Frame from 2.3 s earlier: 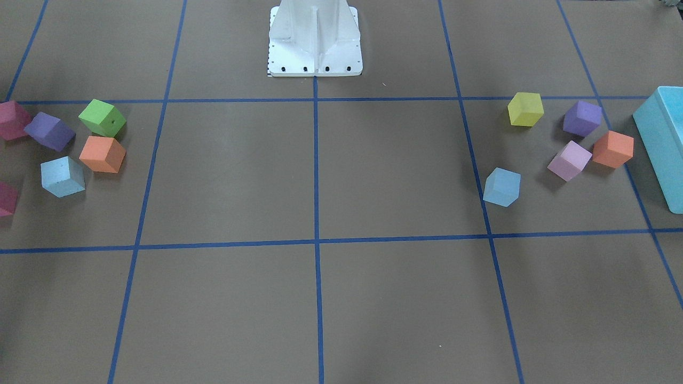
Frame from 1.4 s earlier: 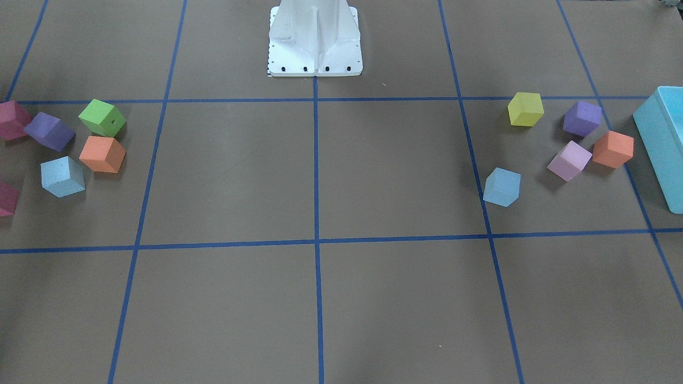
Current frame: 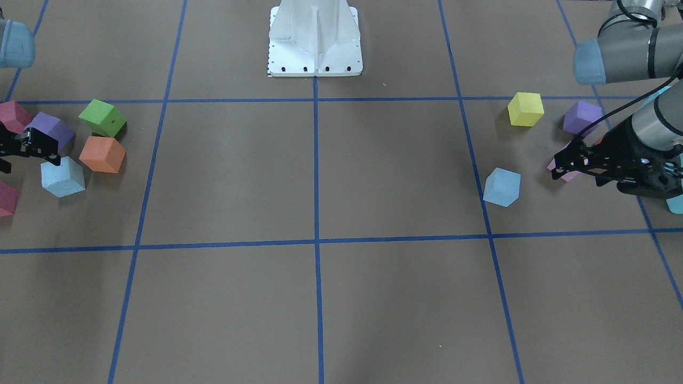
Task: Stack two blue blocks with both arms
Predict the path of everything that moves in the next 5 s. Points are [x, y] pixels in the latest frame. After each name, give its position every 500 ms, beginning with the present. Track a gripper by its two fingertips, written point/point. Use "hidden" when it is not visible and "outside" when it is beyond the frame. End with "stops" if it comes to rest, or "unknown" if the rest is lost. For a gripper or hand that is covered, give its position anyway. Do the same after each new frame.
robot's left gripper: [597, 183]/[556, 176] [571, 184]/[531, 178] [544, 185]/[505, 178] stops
robot's right gripper: [57, 163]/[12, 170] [53, 164]/[8, 171] [52, 166]/[8, 173] [63, 169]/[20, 175] [74, 170]/[32, 176] [80, 170]/[39, 177] [80, 170]/[39, 178] [79, 169]/[37, 178] [77, 172]/[36, 180] [78, 173]/[41, 181] [78, 176]/[47, 182]

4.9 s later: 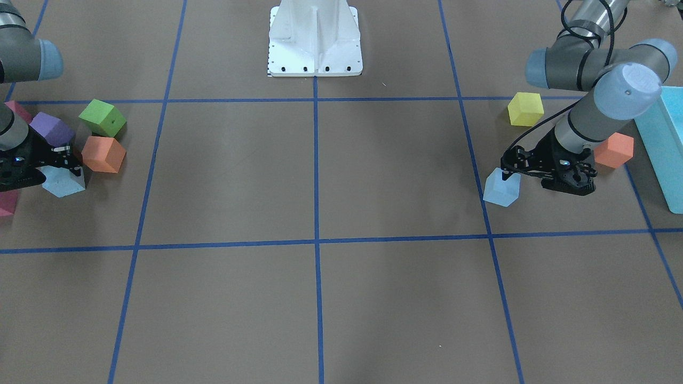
light blue block: [63, 177] [65, 177] [67, 178] [87, 174] [122, 167] [157, 159] [196, 156] [238, 158] [280, 159] [299, 159] [311, 161]
light blue block: [502, 187] [502, 187] [502, 187] [502, 187] [502, 187] [502, 187] [499, 185] [493, 183] [487, 181] [480, 177] [472, 173]
robot's left gripper: [543, 186]/[506, 179] [543, 186]/[506, 179] [540, 187]/[503, 181] [537, 187]/[501, 181] [531, 190]/[494, 183] [528, 191]/[492, 184] [521, 193]/[485, 185] [515, 195]/[486, 188] [504, 190]/[481, 184] [489, 185]/[466, 181] [483, 177]/[459, 174]
robot's right gripper: [78, 175]/[46, 182] [79, 181]/[55, 186] [81, 180]/[56, 186] [67, 176]/[41, 182] [77, 170]/[49, 175] [146, 162]/[118, 165] [216, 156]/[191, 156] [260, 154]/[236, 153] [296, 162]/[274, 161] [318, 162]/[297, 161] [326, 164]/[305, 163]

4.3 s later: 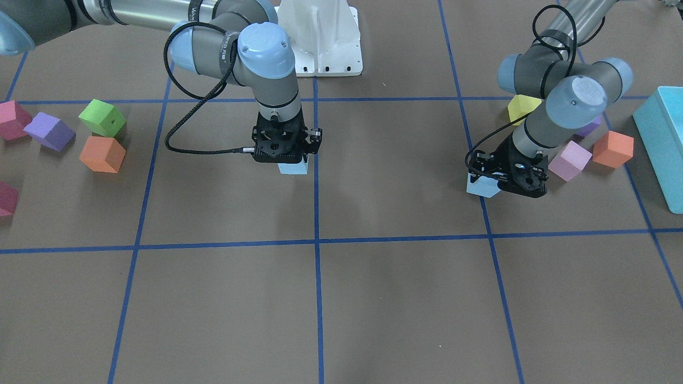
light blue block: [293, 158] [305, 160] [316, 162] stops
light blue block: [483, 179] [476, 175] [468, 172] [462, 172] [439, 174] [411, 176] [379, 178] [352, 175] [340, 168] [331, 160] [326, 155]
robot's left gripper: [496, 187]/[473, 181] [485, 179]/[461, 176] [483, 177]/[458, 175] [481, 175]/[457, 174] [463, 171]/[437, 171] [426, 180]/[399, 180] [386, 181]/[358, 180] [362, 178]/[335, 177] [350, 168]/[323, 168] [342, 159]/[315, 159] [341, 158]/[313, 157]
robot's right gripper: [306, 161]/[284, 160] [324, 161]/[303, 160] [328, 167]/[306, 166] [336, 165]/[302, 164] [314, 167]/[275, 166] [269, 188]/[227, 189] [232, 204]/[188, 207] stops

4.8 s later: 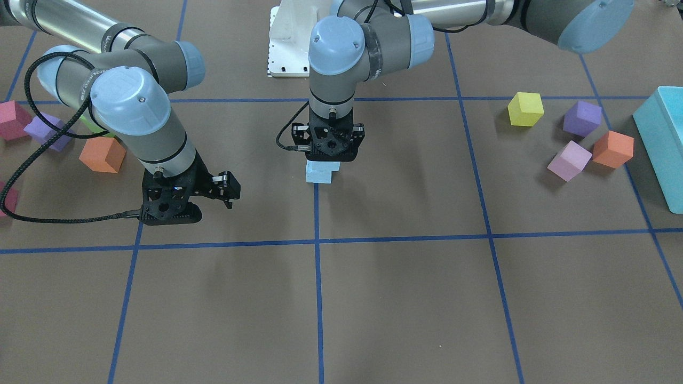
robot's left gripper: [341, 158]/[314, 157] [341, 157]/[311, 156] [346, 156]/[306, 155] [344, 152]/[304, 150] [361, 159]/[318, 155] [444, 168]/[396, 157] [603, 167]/[547, 150] outside/[673, 143] outside outside outside
robot's right gripper: [228, 206]/[184, 209] [228, 206]/[184, 209] [228, 206]/[184, 209] [229, 205]/[184, 208] [223, 207]/[176, 210] [171, 223]/[118, 228] [58, 222]/outside outside outside outside outside

